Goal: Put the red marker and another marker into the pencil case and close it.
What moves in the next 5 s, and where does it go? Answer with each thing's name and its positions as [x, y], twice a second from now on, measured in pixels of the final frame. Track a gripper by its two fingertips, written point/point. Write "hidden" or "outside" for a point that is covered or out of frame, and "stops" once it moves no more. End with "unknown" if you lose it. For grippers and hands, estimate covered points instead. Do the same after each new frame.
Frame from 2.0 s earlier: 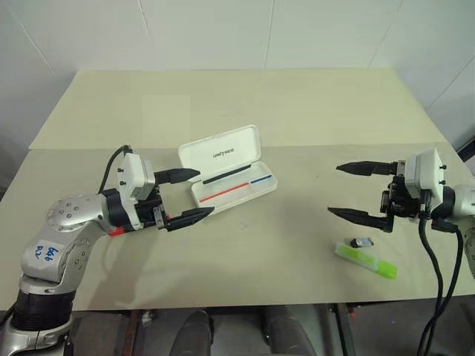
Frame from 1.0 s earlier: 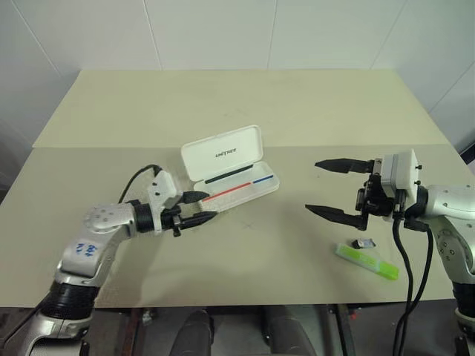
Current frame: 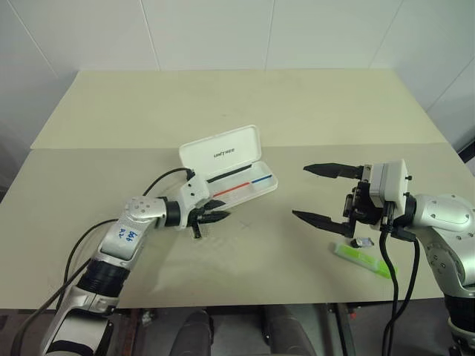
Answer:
white pencil case: [227, 169] [237, 172] [270, 188] [237, 200] [247, 202] [245, 202] [245, 202] [245, 202] [240, 203] stops
left gripper: [226, 203]/[231, 213] [229, 207]/[233, 211] [249, 225]/[252, 230] [220, 237]/[222, 241] [229, 237]/[231, 241] [223, 226]/[225, 252] [177, 207]/[186, 248] [130, 211]/[140, 246] [132, 211]/[139, 242] [132, 227]/[135, 240] [146, 228]/[148, 237]
right gripper: [303, 168]/[292, 211] [305, 178]/[296, 220] [330, 184]/[320, 225] [334, 190]/[323, 231] [330, 184]/[319, 225] [320, 183]/[310, 225] [304, 183]/[298, 223] [297, 180]/[291, 220] [303, 182]/[295, 222] [307, 179]/[298, 220] [306, 176]/[296, 217]

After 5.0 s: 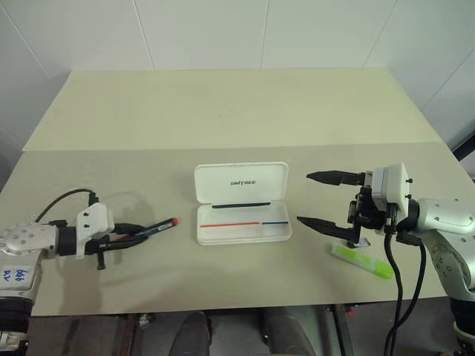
black marker with red cap: [144, 232] [180, 217] [230, 209] [238, 208] [238, 209] [239, 215] stops
green highlighter: [361, 260] [361, 260] [361, 260] [361, 260] [361, 260] [361, 260] [361, 260] [361, 260] [361, 260] [360, 259] [352, 254]
left gripper: [146, 228]/[148, 237] [180, 213]/[182, 224] [229, 205]/[230, 216] [237, 203]/[239, 215] [239, 200]/[240, 217] [239, 194]/[239, 229] [237, 197]/[238, 240] [240, 203]/[243, 249] [239, 203]/[241, 249] [237, 202]/[238, 248] [234, 197]/[235, 242]
right gripper: [306, 176]/[296, 217] [301, 178]/[292, 219] [312, 183]/[298, 224] [321, 183]/[304, 224] [322, 179]/[303, 220] [322, 184]/[305, 223] [342, 200]/[326, 235] [373, 222]/[355, 255] [364, 246]/[350, 279] [367, 253]/[357, 280] [356, 249]/[351, 263]

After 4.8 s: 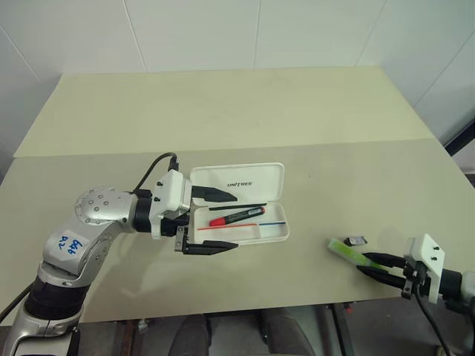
green highlighter: [358, 257] [344, 248] [285, 220] [241, 230] [229, 233] [221, 234] stops
left gripper: [237, 199]/[239, 245] [229, 194]/[230, 239] [204, 197]/[209, 239] [186, 203]/[192, 243] [185, 199]/[192, 239] [185, 196]/[192, 235] [187, 194]/[194, 233] [190, 192]/[197, 232] [204, 203]/[211, 242] [223, 209]/[229, 252] [228, 206]/[234, 249]
right gripper: [362, 254]/[356, 266] [347, 243]/[342, 258] [288, 213]/[286, 230] [245, 220]/[244, 237] [230, 220]/[231, 240] [220, 221]/[222, 241] [217, 220]/[220, 243] [214, 220]/[217, 245] [310, 207]/[303, 240] [348, 220]/[337, 252] [343, 220]/[335, 253]

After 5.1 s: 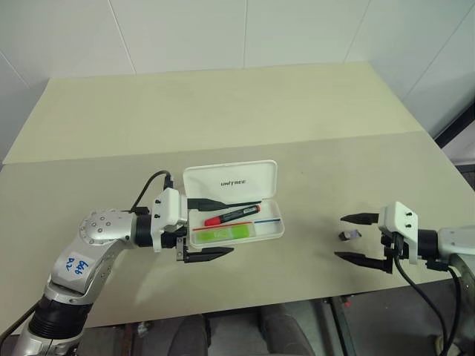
small black and white eraser: [349, 234] [349, 234] [345, 233] [328, 222] [282, 221] [263, 222] [261, 225] [261, 229] [265, 230] stops
left gripper: [228, 205]/[235, 248] [226, 205]/[232, 246] [225, 202]/[232, 244] [223, 200]/[230, 242] [217, 200]/[225, 241] [213, 198]/[221, 239] [213, 197]/[222, 237] [213, 194]/[222, 234] [208, 197]/[217, 237] [189, 211]/[189, 214] [154, 182]/[156, 185]
right gripper: [340, 219]/[334, 253] [349, 220]/[347, 253] [341, 226]/[340, 245] [322, 219]/[321, 228] [276, 217]/[276, 227] [259, 217]/[259, 227] [257, 220]/[257, 231] [252, 210]/[258, 242] [272, 201]/[278, 240] [310, 185]/[308, 226] [307, 182]/[301, 223]

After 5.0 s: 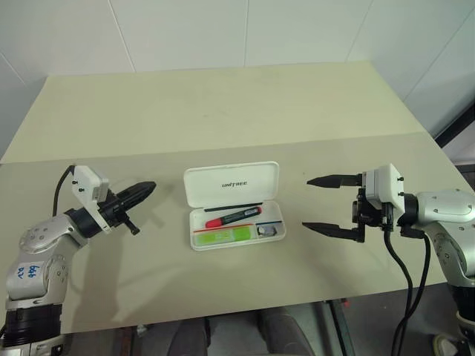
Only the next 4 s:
white pencil case: [235, 205] [235, 205] [237, 212] [240, 219] [240, 225] stops
left gripper: [154, 182]/[156, 185] [189, 177]/[191, 179] [204, 191]/[205, 194] [218, 206]/[219, 209] [231, 218]/[231, 221] [233, 221]/[233, 224] [236, 225]/[236, 228] [230, 212]/[232, 220] [205, 189]/[217, 221]
right gripper: [307, 182]/[301, 223] [306, 178]/[299, 219] [304, 179]/[295, 219] [302, 179]/[292, 219] [301, 179]/[289, 218] [299, 177]/[287, 216] [298, 175]/[285, 214] [296, 176]/[283, 214] [294, 178]/[285, 217]

